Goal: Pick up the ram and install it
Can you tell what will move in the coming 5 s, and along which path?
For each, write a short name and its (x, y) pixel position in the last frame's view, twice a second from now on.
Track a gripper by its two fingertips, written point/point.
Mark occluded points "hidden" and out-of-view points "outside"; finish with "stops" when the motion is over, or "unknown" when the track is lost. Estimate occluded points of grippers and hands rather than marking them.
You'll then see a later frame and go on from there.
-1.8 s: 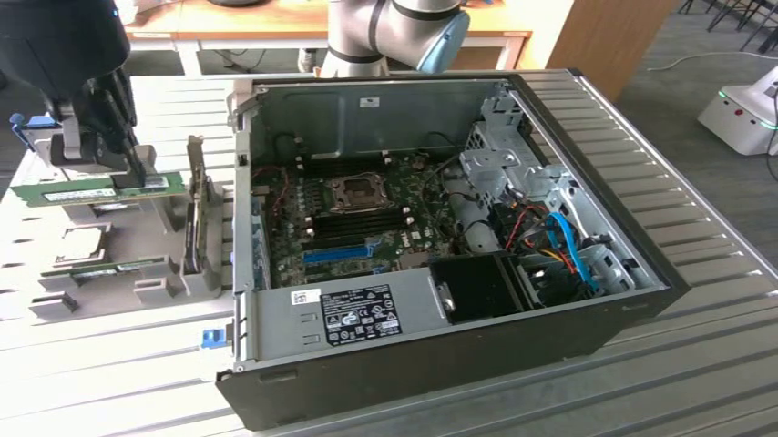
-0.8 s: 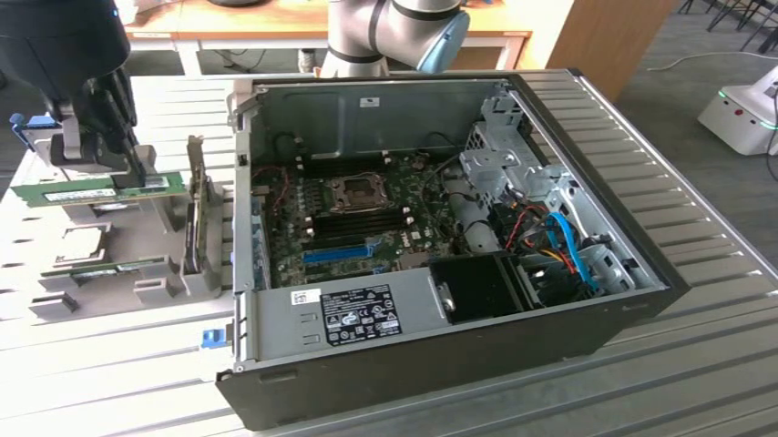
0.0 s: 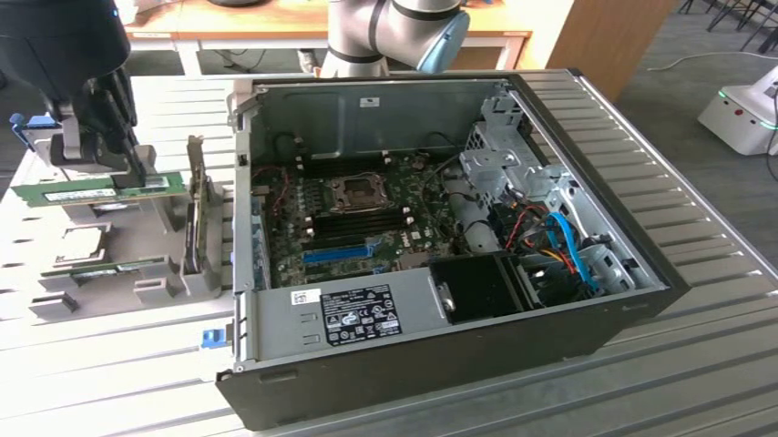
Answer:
green RAM stick: (100, 189) (103, 189) (113, 189) (126, 188) (141, 188) (154, 187) (166, 185) (179, 184) (191, 183) (206, 182) (220, 181)
black two-finger gripper: (129, 187)/(132, 180) (132, 187)/(136, 180) (142, 186)/(146, 179) (155, 185)/(158, 178) (169, 185)/(173, 177) (182, 184)/(185, 176) (195, 182)/(198, 175) (207, 182)/(210, 174) (219, 181)/(222, 173) (234, 180)/(235, 173) (248, 178)/(249, 171)

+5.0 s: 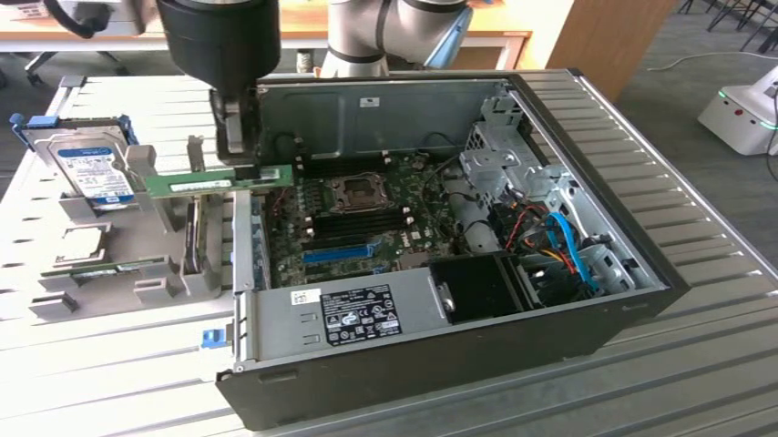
green RAM stick: (220, 181) (234, 179) (249, 178) (264, 176) (274, 176) (285, 175) (295, 175) (305, 175) (311, 176) stops
black two-finger gripper: (248, 178)/(249, 171) (262, 177)/(263, 169) (277, 175)/(277, 168) (292, 174)/(292, 166) (302, 173)/(302, 166) (313, 173)/(313, 165) (323, 172)/(322, 165) (332, 172)/(331, 165) (340, 172)/(339, 165) stops

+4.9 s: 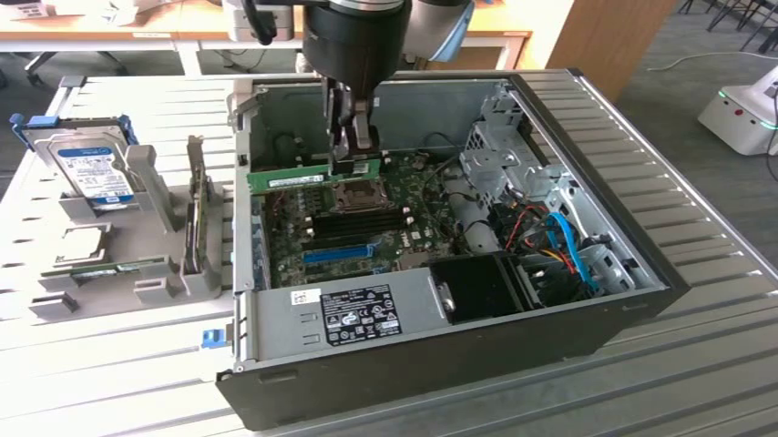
green RAM stick: (314, 176) (323, 175) (333, 174) (344, 173) (355, 172) (362, 171) (363, 171) (363, 170) (363, 168) stops
black two-finger gripper: (343, 172)/(342, 165) (352, 172)/(350, 164) (362, 171)/(359, 163) (373, 170)/(371, 162) (384, 169)/(382, 161) (391, 168)/(389, 160) (393, 168)/(390, 160) (393, 168)/(390, 160) (392, 166)/(389, 159) stops

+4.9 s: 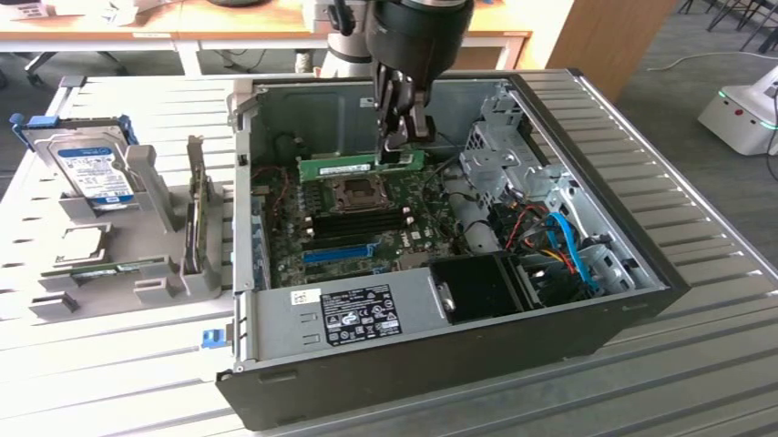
green RAM stick: (361, 165) (360, 161) (358, 157) (357, 153) (356, 149) (355, 145) stops
black two-finger gripper: (390, 163)/(388, 155) (388, 158)/(386, 151) (386, 154)/(384, 146) (384, 149)/(382, 142) (383, 145)/(380, 138) (382, 141)/(379, 134) (380, 136)/(378, 130) stops

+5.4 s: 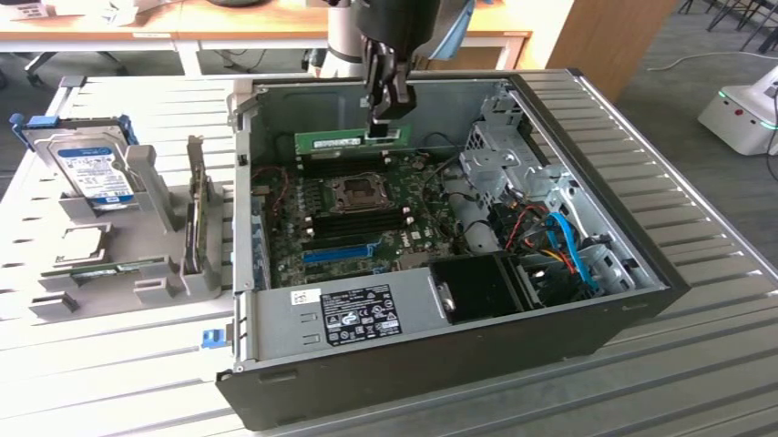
green RAM stick: (353, 142) (352, 148) (352, 154) (351, 160) (351, 164) (351, 168) (351, 171) (351, 174) (351, 177) (350, 180) (350, 183)
black two-finger gripper: (378, 137)/(376, 131) (377, 144)/(375, 138) (377, 150)/(374, 144) (376, 156)/(373, 150) (375, 161)/(373, 155) (375, 164)/(373, 158) (375, 167)/(372, 161) (374, 170)/(372, 164) (374, 174)/(371, 168) (373, 177)/(371, 171) (373, 180)/(371, 174)

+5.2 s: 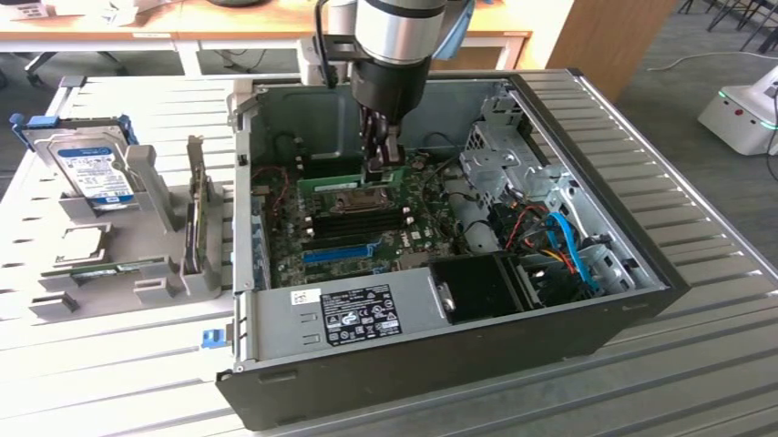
green RAM stick: (350, 185) (350, 187) (350, 189) (350, 191) (350, 194) (350, 197) (350, 200) (350, 202) stops
black two-finger gripper: (373, 181)/(371, 175) (372, 184)/(370, 178) (372, 187)/(370, 180) (372, 189)/(370, 183) (372, 192)/(369, 186) (371, 195)/(368, 189) (371, 197)/(368, 191) (371, 200)/(368, 194) stops

